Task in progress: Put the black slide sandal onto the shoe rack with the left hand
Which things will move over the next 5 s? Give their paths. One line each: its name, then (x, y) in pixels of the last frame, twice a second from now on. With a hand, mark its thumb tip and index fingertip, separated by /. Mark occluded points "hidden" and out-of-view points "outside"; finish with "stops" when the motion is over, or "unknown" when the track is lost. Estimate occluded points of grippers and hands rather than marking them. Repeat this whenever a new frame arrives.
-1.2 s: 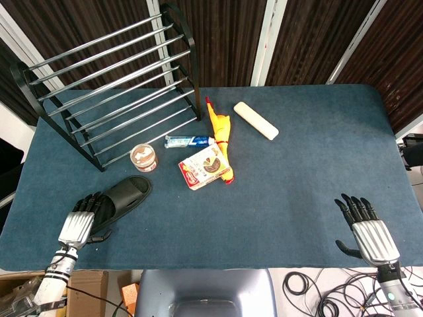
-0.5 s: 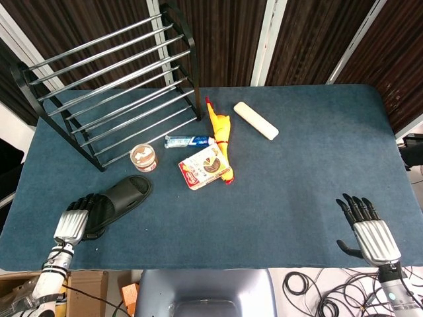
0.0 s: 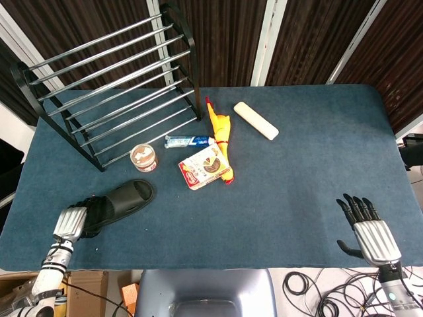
black slide sandal: (115, 207) (143, 196) (173, 184) (186, 138) (168, 111) (144, 95) (128, 89) (125, 94) (126, 96) stops
left robot hand: (100, 228)/(104, 199) (126, 218)/(126, 186) (154, 207)/(152, 173) (171, 167)/(165, 131) (159, 141)/(146, 108) (138, 126)/(120, 93) (124, 120)/(107, 90) (123, 121)/(104, 94) (131, 121)/(107, 93) (138, 124)/(114, 92) (136, 127)/(116, 95)

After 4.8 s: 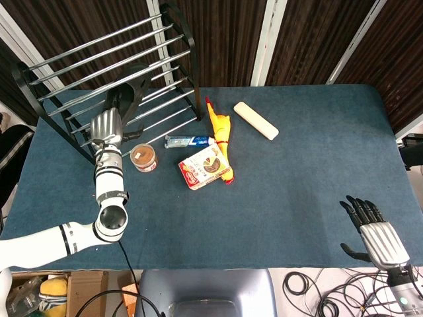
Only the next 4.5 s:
black slide sandal: (126, 98) (126, 98) (127, 100) (128, 100) (141, 96) (147, 94) (153, 92) (158, 91) (161, 91) (162, 90)
black metal shoe rack: (112, 89) (112, 89) (112, 89) (114, 89) (124, 87) stops
left robot hand: (142, 126)/(118, 92) (126, 127)/(112, 99) (118, 129)/(101, 96) (120, 133)/(104, 103) (132, 131)/(120, 101) (142, 127)/(130, 99) (156, 123)/(146, 100) (170, 123)/(161, 97) (180, 122)/(172, 95) (180, 133)/(170, 99)

